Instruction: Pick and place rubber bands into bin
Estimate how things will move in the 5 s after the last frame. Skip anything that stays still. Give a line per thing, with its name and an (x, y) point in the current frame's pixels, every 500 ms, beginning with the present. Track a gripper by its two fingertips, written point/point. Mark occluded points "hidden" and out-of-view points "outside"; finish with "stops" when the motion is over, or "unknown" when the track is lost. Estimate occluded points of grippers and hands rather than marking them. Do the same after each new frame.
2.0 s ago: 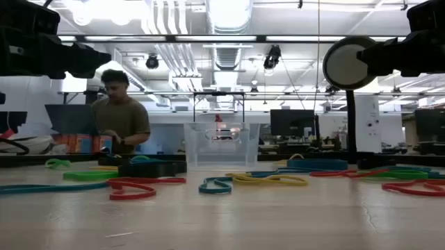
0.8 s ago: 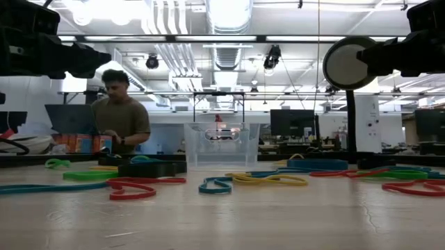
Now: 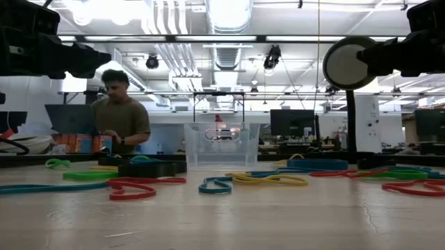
robot's left gripper: (110, 67)/(99, 65) (110, 67)/(99, 65) (110, 67)/(99, 65) (110, 67)/(99, 65) (110, 67)/(99, 65) (110, 67)/(99, 65) (110, 67)/(99, 65) (111, 35)/(101, 25) (112, 26)/(104, 18) (108, 11)/outside (111, 16)/(102, 5)
robot's right gripper: (361, 55)/(356, 56) (361, 55)/(356, 56) (361, 55)/(356, 56) (361, 55)/(356, 56) (361, 55)/(356, 56) (361, 52)/(356, 56) (361, 52)/(356, 56) (361, 53)/(356, 57) (361, 53)/(356, 56) (361, 53)/(356, 56) (365, 16)/(360, 19)

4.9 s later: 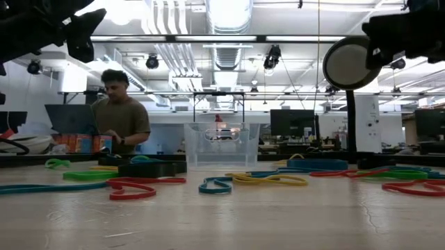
wide blue rubber band: (317, 165) (317, 165) (317, 165) (317, 165) (317, 165) (317, 165) (317, 165) (317, 165) (318, 165) (289, 137) (264, 126)
robot's left gripper: (112, 18)/(103, 6) (114, 38)/(104, 27) (116, 53)/(105, 42) stops
robot's right gripper: (367, 21)/(361, 25) (345, 52)/(340, 55) (325, 109)/(323, 108) (322, 139)/(321, 136) (326, 153)/(325, 150) (323, 161)/(323, 158) (323, 163)/(323, 161) (324, 164)/(324, 162) (329, 168)/(329, 168) (295, 133)/(295, 133) (260, 65)/(260, 65)

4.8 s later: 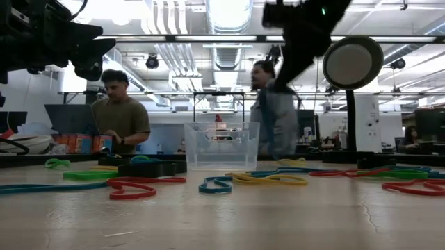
wide blue rubber band: (272, 121) (253, 133) (234, 145) (219, 156) (217, 161) stops
wide black rubber band: (117, 162) (117, 162) (117, 162) (117, 162) (117, 162) (117, 162) (117, 162) (117, 162) (117, 162) (129, 147) (161, 109)
robot's left gripper: (117, 52)/(106, 43) (117, 52)/(106, 43) (117, 55)/(107, 47) (118, 58)/(108, 50) (123, 98)/(119, 92) (123, 132)/(120, 134) (120, 158)/(119, 162) (119, 158)/(119, 162) (116, 165)/(117, 166) (130, 150)/(130, 150) (168, 69)/(168, 69)
robot's right gripper: (273, 86)/(273, 86) (242, 58)/(242, 58) (225, 96)/(225, 96) (220, 101)/(221, 100) (271, 81)/(267, 82) (308, 69)/(304, 70) (327, 64)/(323, 67) (329, 64)/(324, 67) (331, 73)/(327, 74) (328, 75)/(325, 76) (321, 73)/(318, 74)

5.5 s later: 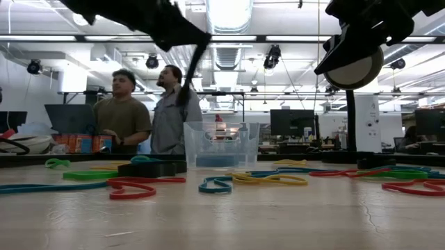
wide black rubber band: (192, 71) (220, 106) (218, 129) (224, 143) (232, 148) (233, 148) (233, 148) (233, 148) (237, 143) (232, 128) (227, 132)
robot's left gripper: (212, 43)/(212, 43) (233, 94)/(233, 94) (227, 105)/(227, 106) (220, 107)/(222, 111) (207, 70)/(207, 70) (200, 65)/(199, 64) (196, 70)/(196, 69) (196, 68)/(194, 68) (194, 69)/(192, 68) (190, 72)/(188, 71) (173, 81)/(171, 80)
robot's right gripper: (317, 72)/(315, 73) (318, 74)/(316, 75) (318, 75)/(316, 76) (315, 72)/(313, 73) (320, 84)/(317, 86) (285, 129)/(285, 128) (275, 136)/(274, 133) (263, 152)/(264, 148) (267, 133)/(267, 133) (232, 96)/(232, 96) (216, 120)/(216, 119)

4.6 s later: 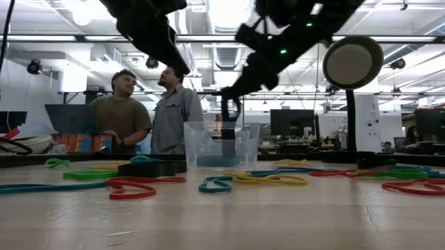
wide black rubber band: (230, 125) (226, 134) (222, 143) (218, 151) stops
wide black rubber band: (152, 169) (152, 169) (152, 169) (152, 169) (152, 169) (152, 169) (152, 169) (155, 169) (155, 165) (167, 133) (199, 111)
robot's left gripper: (188, 73)/(186, 73) (169, 80)/(167, 79) (163, 76)/(160, 74) (157, 114)/(152, 116) (157, 143)/(154, 147) (160, 158)/(158, 163) (160, 167)/(159, 171) (161, 165)/(161, 165) (164, 156)/(164, 156) (186, 95)/(186, 95) (215, 59)/(215, 59)
robot's right gripper: (224, 100)/(224, 100) (216, 116)/(216, 114) (219, 103)/(221, 99) (271, 84)/(264, 85) (326, 76)/(315, 81) (339, 87)/(328, 93) (338, 89)/(328, 95) (338, 90)/(328, 97) (325, 96)/(320, 99) (327, 104)/(322, 105) (329, 109)/(324, 109)

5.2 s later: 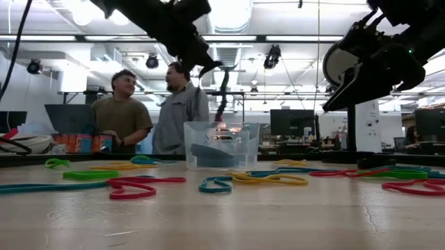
wide black rubber band: (212, 101) (215, 112) (216, 117) (216, 121) (217, 130) (221, 153) stops
robot's left gripper: (214, 66)/(214, 66) (219, 82)/(219, 82) (220, 88)/(220, 88) (219, 93)/(219, 93) (218, 96)/(218, 97) (215, 98)/(219, 102) (210, 72)/(214, 74) (198, 63)/(200, 64) (186, 80)/(187, 82) stops
robot's right gripper: (329, 109)/(324, 110) (329, 109)/(324, 110) (329, 109)/(324, 110) (328, 109)/(324, 110) (328, 109)/(324, 110) (328, 109)/(324, 110) (345, 125)/(338, 126) (358, 139)/(350, 138) (374, 152)/(373, 152) (373, 161)/(374, 159) (374, 172)/(375, 170)

